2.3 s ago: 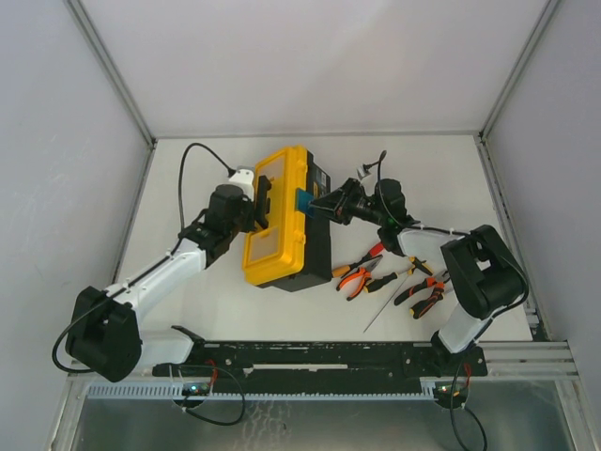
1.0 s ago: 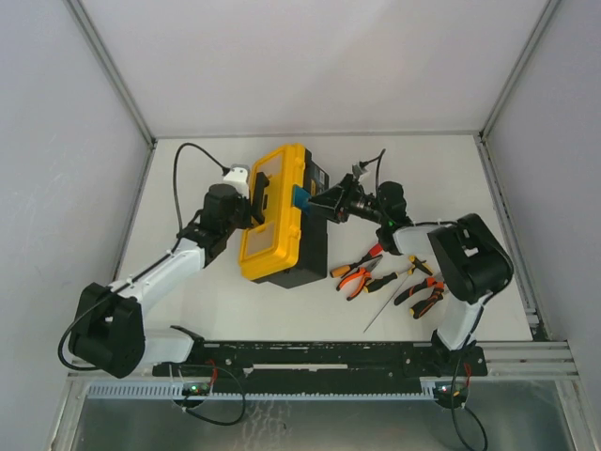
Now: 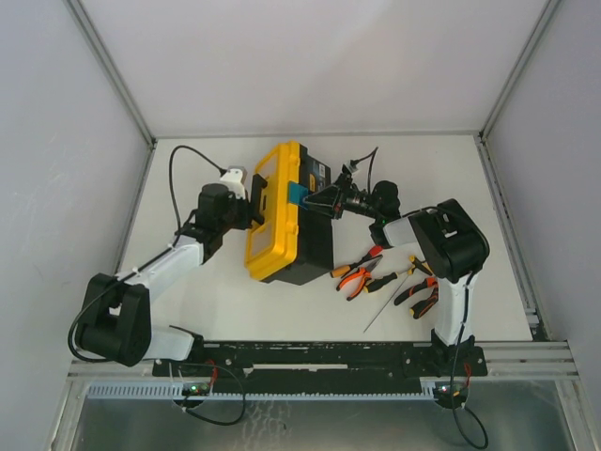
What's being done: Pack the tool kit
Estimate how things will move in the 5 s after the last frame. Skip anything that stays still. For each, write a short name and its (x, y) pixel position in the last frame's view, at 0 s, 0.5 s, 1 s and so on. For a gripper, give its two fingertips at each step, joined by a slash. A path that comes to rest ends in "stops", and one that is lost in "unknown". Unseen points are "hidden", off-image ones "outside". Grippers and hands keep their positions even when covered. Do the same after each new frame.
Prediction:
black toolbox with yellow lid: (290, 214) (294, 219) (295, 223) (290, 226) (285, 229) (280, 228) stops
robot's left gripper: (255, 213)/(256, 213) (253, 224)/(253, 224) (247, 226)/(247, 226) (247, 229)/(247, 229) (233, 225)/(237, 225) (229, 219)/(244, 217) (233, 218)/(252, 216) (243, 222)/(258, 221) (233, 236)/(249, 235) (239, 247)/(254, 248) (247, 243)/(253, 243)
robot's right gripper: (301, 200)/(301, 203) (300, 203)/(300, 205) (292, 206)/(293, 207) (283, 216)/(284, 216) (277, 214)/(278, 214) (274, 214)/(274, 214) stops

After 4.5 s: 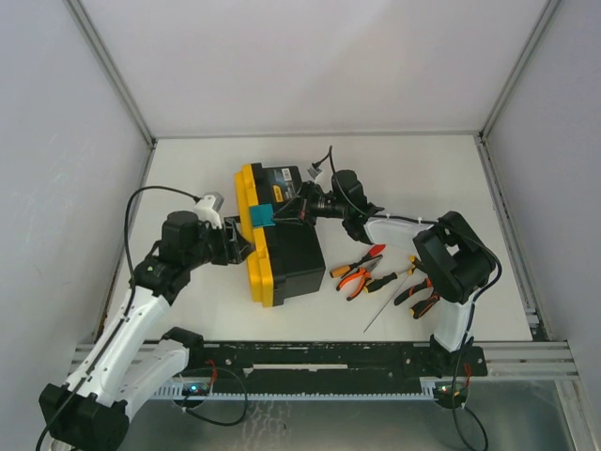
robot's left gripper: (239, 247)/(254, 247) (247, 243)/(253, 243) (247, 239)/(251, 239) (246, 239)/(250, 239) (246, 238)/(249, 238) (244, 238)/(247, 238) (244, 242)/(246, 242) (240, 249)/(243, 249) (234, 237)/(240, 238) (224, 232)/(239, 231) (224, 229)/(237, 223)
robot's right gripper: (271, 218)/(271, 218) (270, 216)/(271, 217) (267, 212)/(267, 212) (265, 214)/(265, 214) (263, 215)/(263, 215) (259, 221)/(259, 221) (256, 226)/(256, 226) (251, 233)/(251, 233) (254, 220)/(254, 220) (257, 221)/(257, 221) (265, 227)/(265, 227)

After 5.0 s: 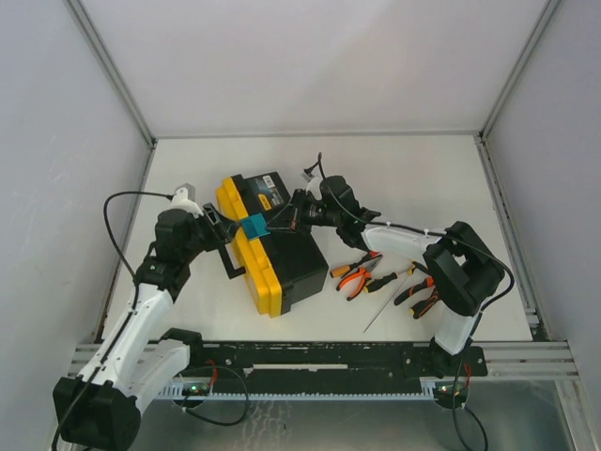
black toolbox with yellow lid: (271, 242) (267, 243) (262, 244) (258, 246) (262, 253) (266, 251) (269, 246) (267, 242) (266, 238) (261, 233) (250, 232)
robot's left gripper: (225, 229)/(238, 223) (235, 220)/(239, 218) (239, 216)/(243, 214) (237, 215)/(241, 214) (240, 220)/(244, 219) (234, 233)/(247, 234) (269, 270)/(271, 270) (279, 266)/(281, 267) (283, 260)/(283, 260) (292, 262)/(292, 262) (296, 262)/(296, 262)
robot's right gripper: (265, 227)/(265, 227) (267, 228)/(267, 228) (261, 233)/(262, 234) (256, 234)/(256, 234) (256, 238)/(256, 238) (263, 231)/(263, 231) (265, 230)/(265, 230) (268, 228)/(269, 229) (266, 225)/(266, 225) (260, 218)/(260, 218) (253, 191)/(253, 191)

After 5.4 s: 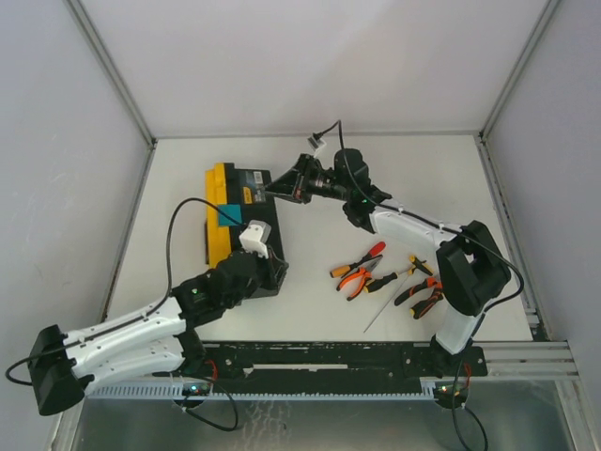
black toolbox with yellow lid: (242, 230) (238, 231) (233, 232) (229, 232) (232, 231) (239, 233) (240, 235) (245, 238) stops
robot's left gripper: (287, 264)/(287, 264) (250, 245)/(262, 248) (178, 215)/(202, 202) (183, 208)/(201, 195) (202, 202)/(208, 198) (211, 205)/(216, 202) (214, 207)/(219, 204) (217, 208)/(223, 207) (237, 205)/(237, 205) (225, 217)/(241, 215) (207, 221)/(239, 224)
robot's right gripper: (264, 189)/(265, 190) (266, 211)/(270, 213) (256, 214)/(265, 217) (235, 209)/(242, 215) (226, 209)/(233, 215) (231, 215)/(234, 218) (236, 222)/(236, 222) (239, 224)/(239, 224) (232, 222)/(232, 222) (237, 225)/(238, 225) (259, 210)/(272, 214)

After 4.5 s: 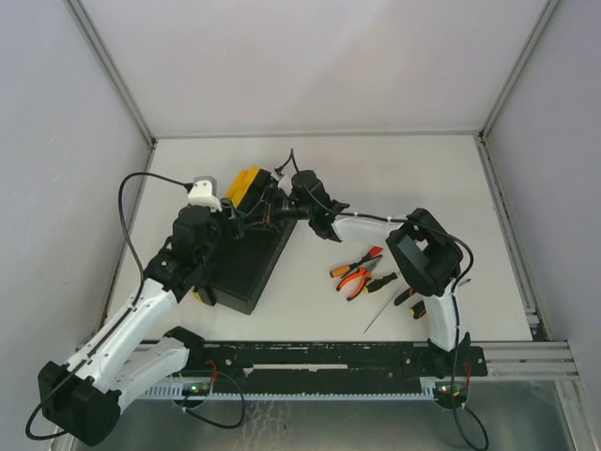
black toolbox with yellow lid: (246, 241) (245, 241) (245, 241) (243, 238) (239, 236) (235, 233) (230, 229) (224, 226) (209, 220) stops
robot's left gripper: (224, 217)/(242, 215) (206, 221)/(239, 225) (218, 216)/(250, 231) (230, 215)/(243, 223) (237, 218)/(238, 218) (221, 211)/(236, 221) (216, 212)/(225, 218) (212, 209)/(218, 213) (199, 206)/(204, 208) (174, 197)/(191, 199) (166, 199)/(188, 187)
robot's right gripper: (238, 225)/(239, 226) (260, 209)/(274, 213) (275, 230)/(302, 236) (269, 228)/(296, 234) (265, 224)/(292, 230) (260, 221)/(288, 226) (257, 219)/(284, 225) (253, 213)/(278, 219) (251, 211)/(276, 218) (279, 240)/(306, 242) (282, 224)/(307, 225)

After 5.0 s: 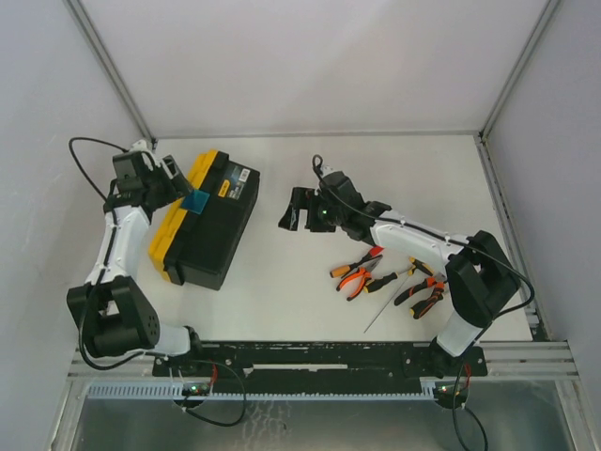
black toolbox with yellow lid: (206, 220) (232, 226) (255, 245) (266, 249) (267, 248) (266, 247) (263, 246) (259, 250) stops
robot's left gripper: (169, 198)/(191, 187) (214, 202)/(230, 195) (231, 225)/(247, 216) (236, 237)/(255, 229) (223, 235)/(240, 224) (237, 227)/(243, 224) (241, 222)/(244, 222) (239, 218)/(239, 218) (239, 218)/(239, 218) (245, 219)/(245, 219) (245, 219)/(245, 219)
robot's right gripper: (281, 224)/(306, 225) (268, 219)/(288, 223) (260, 216)/(275, 223) (271, 212)/(287, 217) (265, 227)/(275, 235) (264, 229)/(265, 231) (263, 231)/(263, 231) (258, 232)/(258, 232) (254, 234)/(254, 235) stops

